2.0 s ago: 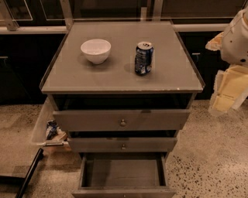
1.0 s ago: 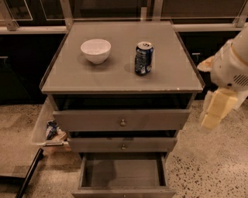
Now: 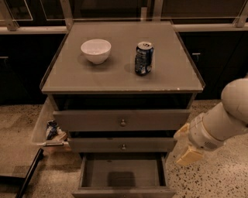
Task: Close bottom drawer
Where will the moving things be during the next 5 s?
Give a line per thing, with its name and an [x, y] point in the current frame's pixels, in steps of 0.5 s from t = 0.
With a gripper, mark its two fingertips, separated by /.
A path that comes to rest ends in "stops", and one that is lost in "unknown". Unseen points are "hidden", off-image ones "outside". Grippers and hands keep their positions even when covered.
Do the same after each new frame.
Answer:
robot gripper with yellow fingers: [174, 137]/[178, 162] [173, 145]/[175, 152] [174, 147]/[175, 153] [168, 159]/[168, 163] [162, 166]/[163, 169] [158, 169]/[159, 171] [157, 174]/[157, 176] [154, 181]/[155, 183] [153, 182]/[154, 184] [151, 184]/[151, 186] [149, 188]/[150, 190]

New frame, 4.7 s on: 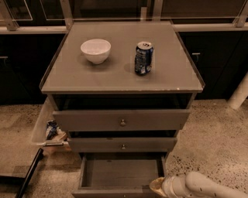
gray drawer with round knob: [124, 175] [124, 175] [124, 175] [124, 175] [124, 175] [124, 175] [124, 175] [124, 172] [124, 168] [124, 165] [124, 163]
robot gripper with yellow fingers: [150, 185]/[150, 187] [149, 189]/[149, 191] [148, 193]/[149, 196] [147, 194]/[147, 196] [145, 194]/[146, 196] [144, 194]/[144, 196] [144, 194]/[144, 196] [145, 190]/[145, 196] [145, 185]/[144, 196] [145, 181]/[144, 193] [146, 176]/[146, 178]

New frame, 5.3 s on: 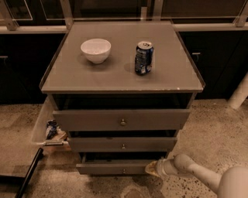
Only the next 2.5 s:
gray drawer with round knob: [124, 159] [124, 157] [124, 156] [124, 155] stops
robot gripper with yellow fingers: [145, 169]/[146, 171] [146, 169]/[146, 171] [146, 165]/[146, 174] [147, 161]/[146, 183] [150, 159]/[149, 190] [152, 158]/[151, 192]

